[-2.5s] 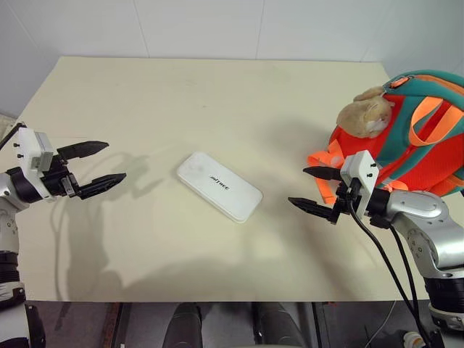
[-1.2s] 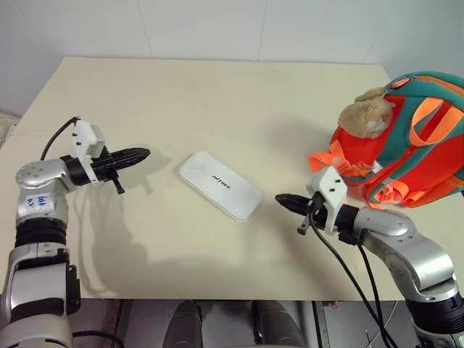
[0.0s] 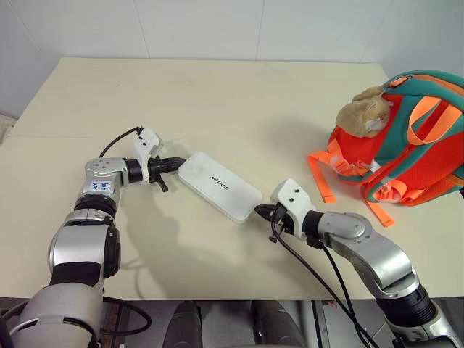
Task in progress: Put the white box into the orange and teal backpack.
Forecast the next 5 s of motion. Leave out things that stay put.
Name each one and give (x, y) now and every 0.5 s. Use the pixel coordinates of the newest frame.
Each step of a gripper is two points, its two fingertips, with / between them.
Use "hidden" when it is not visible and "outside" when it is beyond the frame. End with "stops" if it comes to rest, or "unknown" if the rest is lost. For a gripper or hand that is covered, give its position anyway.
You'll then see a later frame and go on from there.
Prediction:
white box: (220, 187) (222, 194) (226, 203) (229, 212) stops
left gripper: (186, 159)/(186, 162) (184, 174)/(184, 176) (182, 192)/(183, 194) (181, 210)/(181, 212) (182, 209)/(182, 211) (161, 197)/(166, 205) (148, 180)/(161, 195) (156, 188)/(168, 197) (173, 212)/(181, 214) (184, 213)/(191, 207) (185, 213)/(191, 207)
right gripper: (255, 207)/(254, 210) (261, 208)/(260, 210) (269, 208)/(268, 210) (277, 208)/(276, 210) (279, 210)/(278, 212) (301, 190)/(294, 202) (304, 181)/(291, 207) (300, 183)/(285, 211) (293, 186)/(279, 215) (287, 187)/(277, 218) (288, 186)/(278, 217)

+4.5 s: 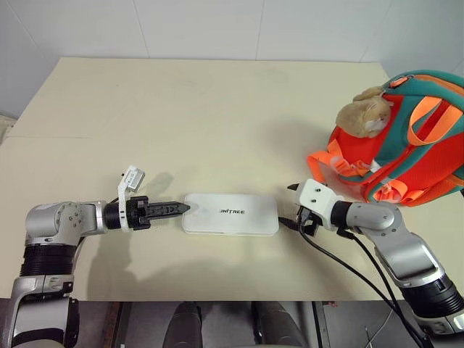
white box: (231, 214) (231, 214) (231, 215) (225, 221) (225, 220) (224, 217) (222, 211) (221, 191) (227, 184) (228, 185) (223, 186)
left gripper: (184, 213)/(191, 207) (185, 213)/(191, 207) (184, 217)/(191, 212) (176, 229)/(181, 226) (184, 229)/(187, 226) (194, 225)/(198, 219) (191, 218)/(194, 213) (188, 200)/(191, 194) (194, 193)/(196, 188) (195, 193)/(197, 188) (191, 194)/(193, 189)
right gripper: (287, 187)/(277, 218) (288, 186)/(278, 217) (287, 186)/(277, 216) (281, 186)/(271, 217) (281, 187)/(271, 217) (281, 187)/(271, 216) (284, 185)/(271, 214) (339, 180)/(316, 204) (407, 165)/(373, 181) (397, 145)/(356, 152) (400, 132)/(373, 137)

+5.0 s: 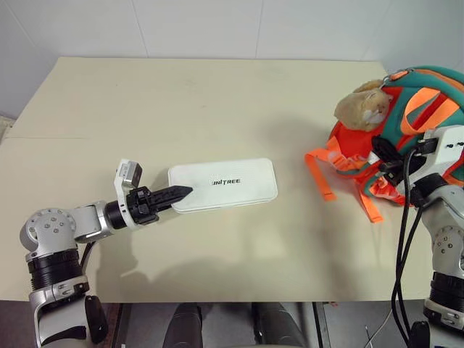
white box: (223, 186) (199, 164) (181, 155) (164, 146) (143, 126) (138, 123) (170, 143) (205, 157) (251, 156) (284, 163) hidden
orange and teal backpack: (407, 135) (368, 142) (338, 165) (307, 188) (309, 186) (309, 185) (309, 184) stops
tan plush zipper charm: (362, 108) (306, 109) (274, 156) (241, 202) (244, 201) (246, 200) (240, 196) (225, 192) (222, 183) (226, 183) (228, 193)
left gripper: (191, 194)/(193, 189) (172, 174)/(173, 169) (154, 165)/(156, 160) (136, 156)/(138, 151) (111, 143)/(112, 141) (100, 140)/(102, 145) (129, 146)/(131, 158) (168, 148)/(170, 168) (219, 143)/(218, 165) (265, 154)/(259, 175) (263, 154)/(254, 181)
right gripper: (400, 132)/(373, 137) (299, 129)/(289, 133) (290, 185)/(284, 192) (281, 241)/(279, 252) (281, 236)/(280, 245) (281, 232)/(281, 239) (280, 230)/(279, 236) (278, 229)/(278, 236) (276, 227)/(275, 233) (272, 223)/(271, 230) (269, 223)/(267, 229)

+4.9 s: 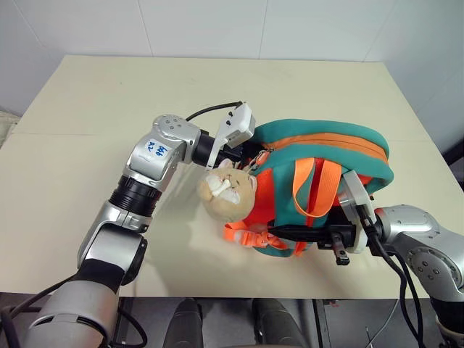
orange and teal backpack: (310, 181) (309, 179) (309, 178) (306, 178) (304, 178) (300, 180) (296, 183) (292, 181) (289, 179) (287, 178) (284, 176)
tan plush zipper charm: (227, 193) (232, 192) (233, 190) (237, 192) (241, 194) (220, 192) (194, 189) (190, 188) (188, 183) (186, 179) (194, 190)
left gripper: (276, 155)/(265, 181) (212, 149)/(210, 181) (206, 152)/(205, 182) (217, 161)/(219, 180) (229, 169)/(233, 178) (202, 169)/(206, 178) (170, 170)/(175, 177) (168, 169)/(172, 175) (168, 164)/(171, 170) (167, 159)/(170, 165) (180, 176)/(179, 182)

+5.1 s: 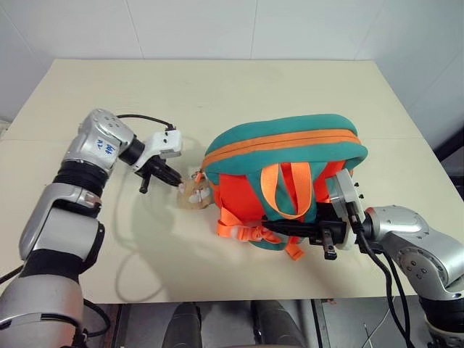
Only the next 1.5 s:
orange and teal backpack: (283, 176) (291, 177) (297, 173) (299, 175)
tan plush zipper charm: (196, 192) (202, 193) (201, 183) (204, 189)
left gripper: (183, 178)/(181, 185) (191, 175)/(192, 181) (181, 159)/(183, 186) (152, 148)/(157, 180)
right gripper: (262, 217)/(262, 224) (263, 215)/(262, 222) (289, 207)/(275, 232) (347, 194)/(337, 228)

